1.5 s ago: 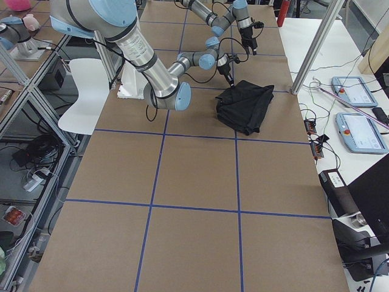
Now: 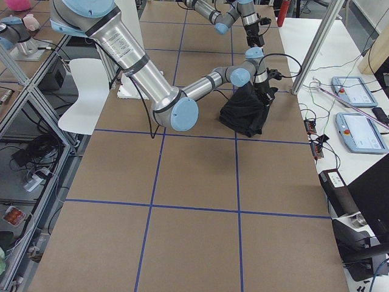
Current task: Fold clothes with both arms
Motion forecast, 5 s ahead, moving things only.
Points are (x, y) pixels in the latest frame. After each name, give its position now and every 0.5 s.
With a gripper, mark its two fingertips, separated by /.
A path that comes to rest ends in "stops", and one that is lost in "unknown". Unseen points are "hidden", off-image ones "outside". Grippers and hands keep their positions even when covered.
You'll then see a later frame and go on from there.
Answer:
robot's left gripper: (254, 53)/(261, 53) (255, 53)/(262, 54) (255, 52)/(262, 53) (255, 42)/(259, 44) (248, 24)/(249, 27) (245, 10)/(243, 16) (242, 8)/(240, 14) (239, 8)/(236, 16) (236, 4)/(231, 11) outside/(227, 1) outside
robot's right gripper: (266, 108)/(267, 108) (269, 116)/(270, 116) (268, 113)/(275, 118) (268, 115)/(277, 125) (265, 122)/(272, 135) (260, 133)/(266, 148) (251, 152)/(257, 168) (241, 167)/(244, 185) (237, 165)/(236, 184) (232, 167)/(232, 187) (223, 174)/(226, 195)

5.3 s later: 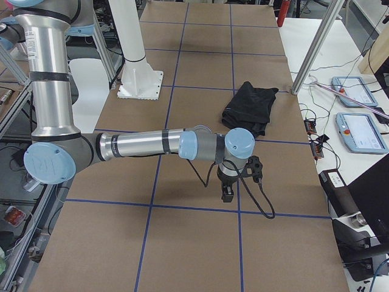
robot's right gripper: (222, 176)/(224, 197) (221, 176)/(224, 197) (219, 178)/(221, 199) (217, 179)/(218, 200) (212, 185)/(213, 207) (208, 190)/(210, 211) (209, 189)/(211, 211) (212, 189)/(211, 210) stops

